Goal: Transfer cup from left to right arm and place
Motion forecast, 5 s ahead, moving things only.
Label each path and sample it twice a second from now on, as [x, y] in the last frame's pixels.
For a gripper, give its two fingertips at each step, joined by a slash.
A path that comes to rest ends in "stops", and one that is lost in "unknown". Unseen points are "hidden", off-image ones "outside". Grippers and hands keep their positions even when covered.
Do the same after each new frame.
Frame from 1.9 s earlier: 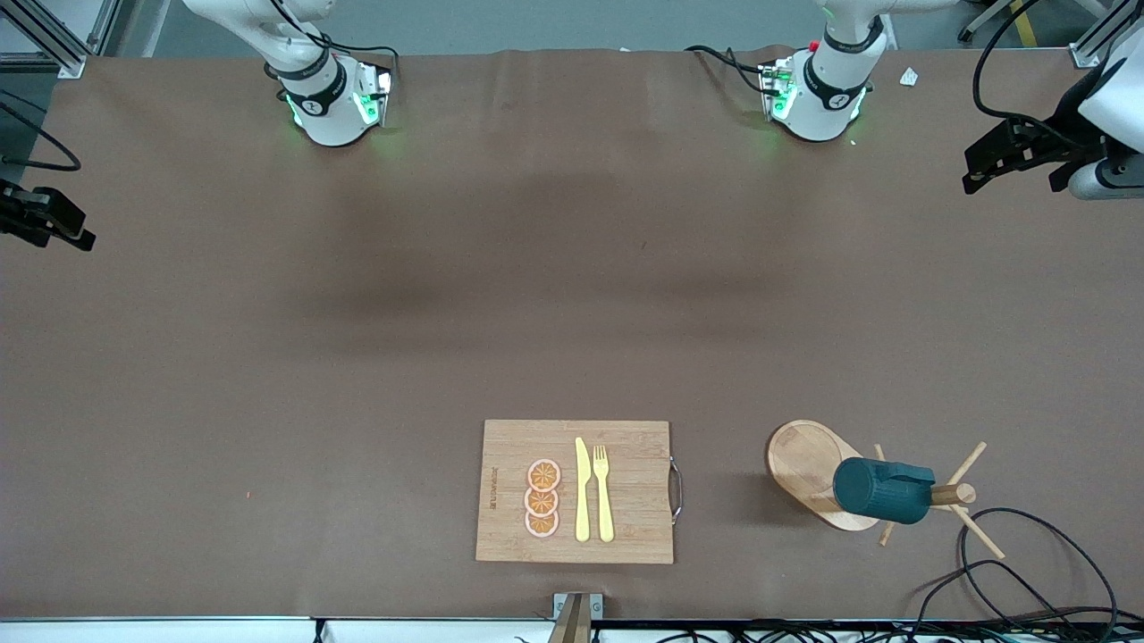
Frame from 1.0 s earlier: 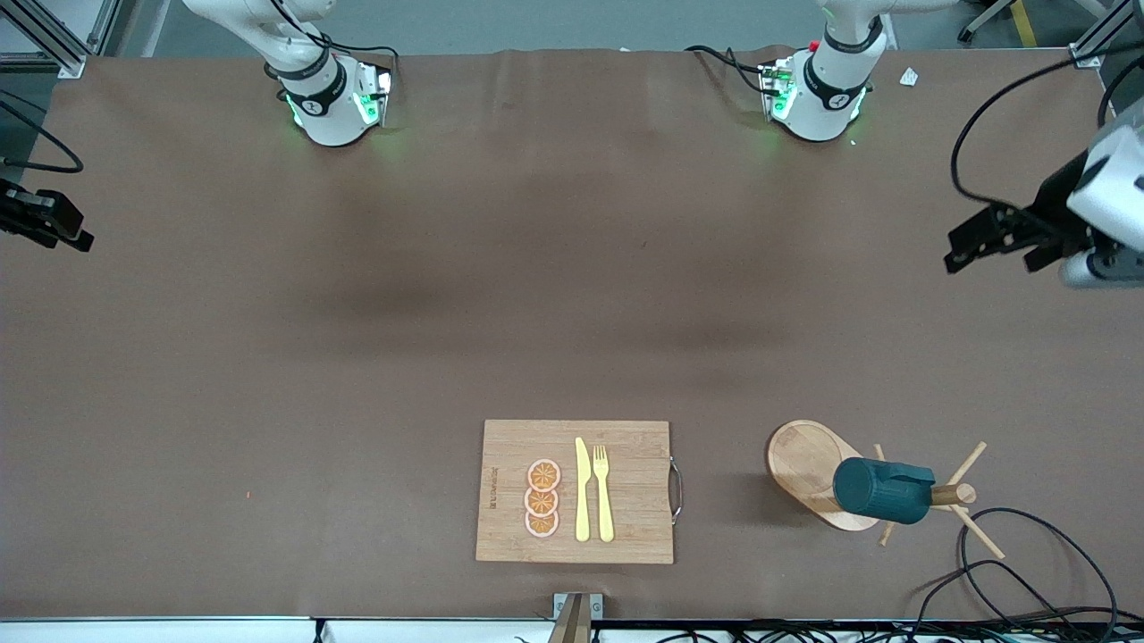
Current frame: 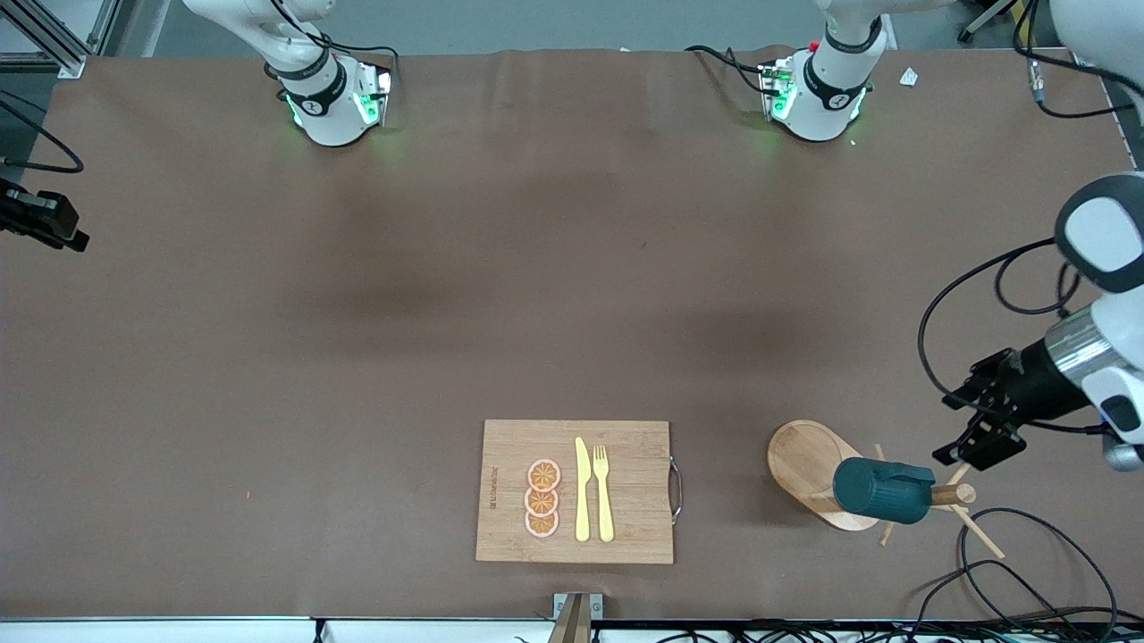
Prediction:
dark teal cup: [883, 489] [883, 489] [883, 489] [883, 489] [882, 490] [881, 492] [879, 493] [876, 495] [870, 494] [811, 460] [689, 398]
robot's left gripper: [940, 457]/[948, 406] [914, 494]/[902, 436] [903, 506]/[887, 447] [899, 513]/[883, 455] [889, 519]/[873, 461] [887, 522]/[871, 465] [885, 522]/[871, 472] [882, 523]/[868, 473] [883, 526]/[865, 473] [815, 486]/[813, 434] [669, 416]/[695, 376]
robot's right gripper: [64, 242]/[85, 244] [68, 243]/[81, 244] [63, 242]/[85, 244] [56, 241]/[91, 244] [54, 240]/[92, 244] [50, 240]/[90, 244] [42, 239]/[90, 244] [25, 234]/[95, 242] [31, 236]/[94, 242] [54, 241]/[82, 244] [65, 243]/[74, 244]

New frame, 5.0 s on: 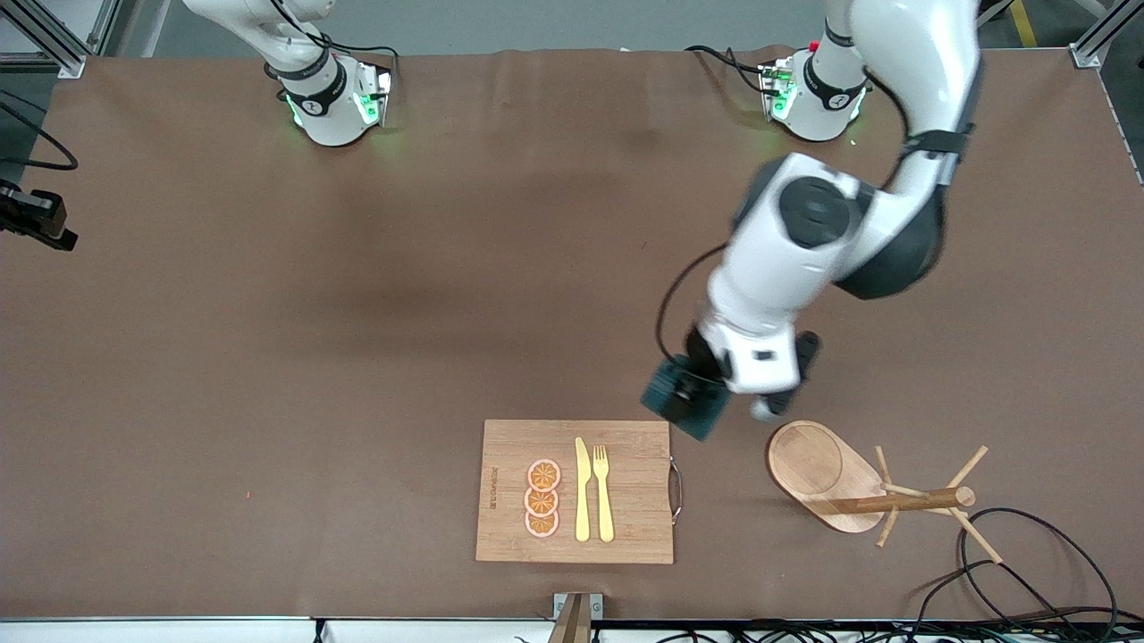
dark teal cup: [686, 397] [629, 368] [572, 339] [553, 325] [544, 317] [537, 310] stops
robot's left gripper: [665, 414]/[692, 375] [577, 366]/[614, 339] [543, 344]/[581, 322] [528, 329]/[566, 312] [524, 324]/[563, 312] [505, 295]/[550, 284] [506, 259]/[549, 242] [517, 235]/[565, 209] [648, 303]/[703, 265] [769, 357]/[831, 322] [875, 378]/[948, 347]
robot's right gripper: [65, 243]/[73, 244] [65, 245]/[79, 246] [51, 243]/[91, 247] [26, 238]/[100, 245] [33, 241]/[98, 246] [58, 246]/[80, 248] [68, 247]/[72, 247] [57, 244]/[107, 246] [86, 254]/[154, 257] [232, 274]/[291, 278] [410, 289]/[463, 292]

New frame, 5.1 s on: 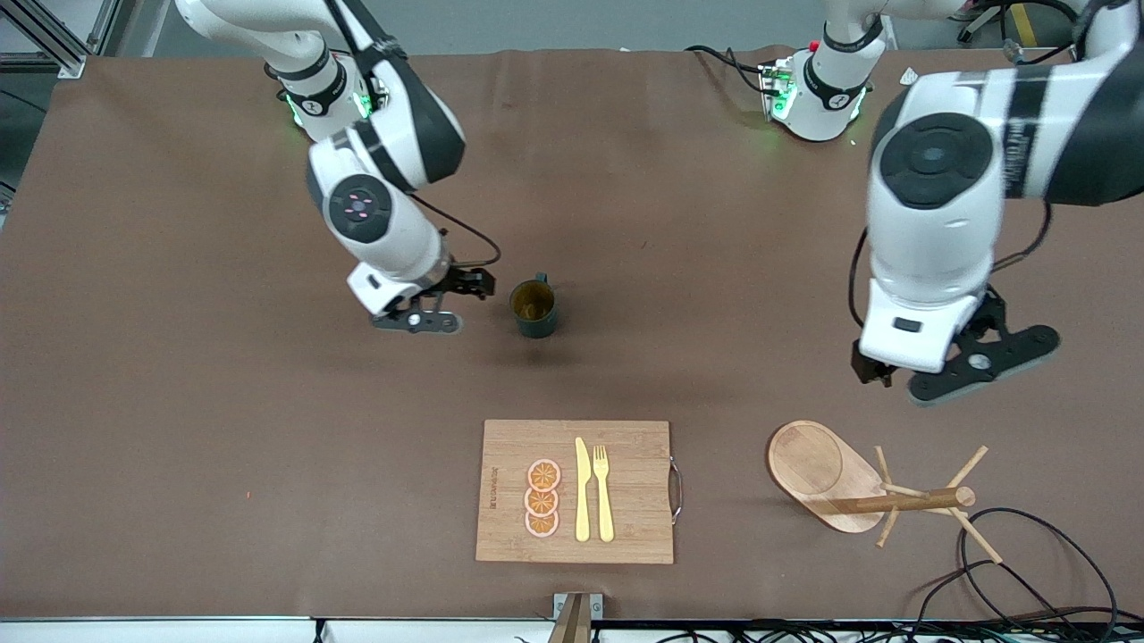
dark teal cup: [534, 307] [534, 307] [534, 307] [531, 314] [431, 363] [326, 394] [266, 405] stops
robot's left gripper: [886, 380]/[960, 349] [938, 379]/[1015, 356] [962, 345]/[1034, 326] [970, 293]/[1044, 278] [985, 252]/[1064, 249] [970, 232]/[1049, 229] [970, 226]/[1048, 224] [964, 224]/[1043, 222] [961, 220]/[1039, 220] [961, 209]/[1039, 208] [965, 207]/[1045, 206]
robot's right gripper: [429, 290]/[481, 293] [480, 301]/[527, 303] [500, 306]/[526, 307] [511, 312]/[513, 312] [403, 372]/[405, 371] [289, 411]/[291, 409] [235, 424]/[236, 423] [234, 423]/[236, 420] [215, 448]/[234, 421] [159, 429]/[213, 396] [84, 364]/[152, 350]

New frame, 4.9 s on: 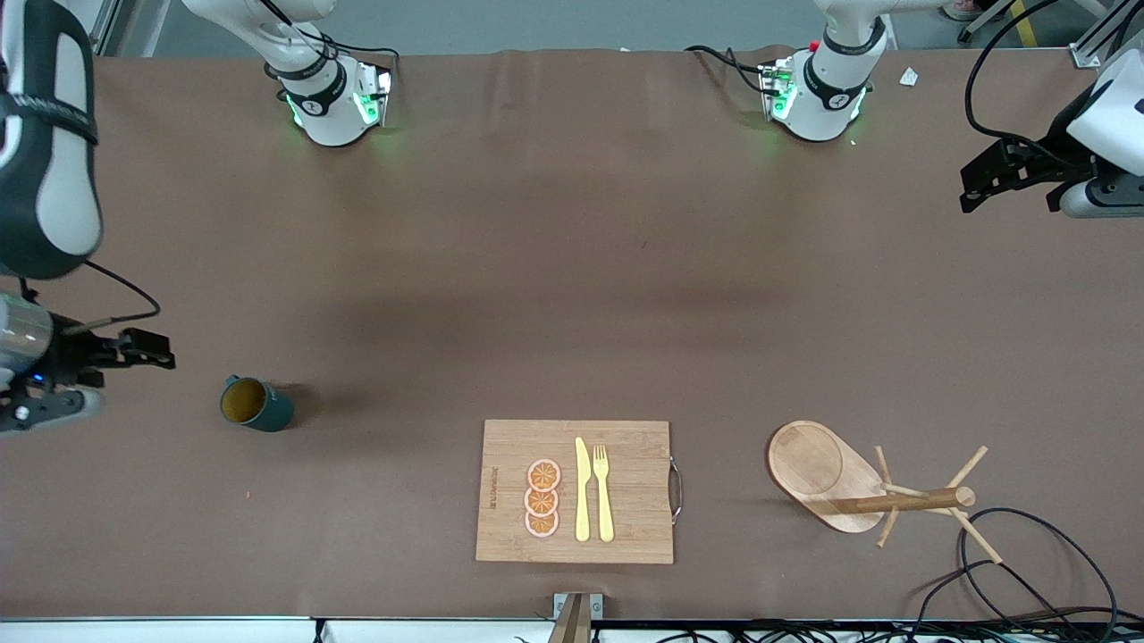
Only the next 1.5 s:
robot's right gripper: [104, 381]/[170, 363] [19, 308]/[97, 302] outside/[78, 247] outside/[77, 238]

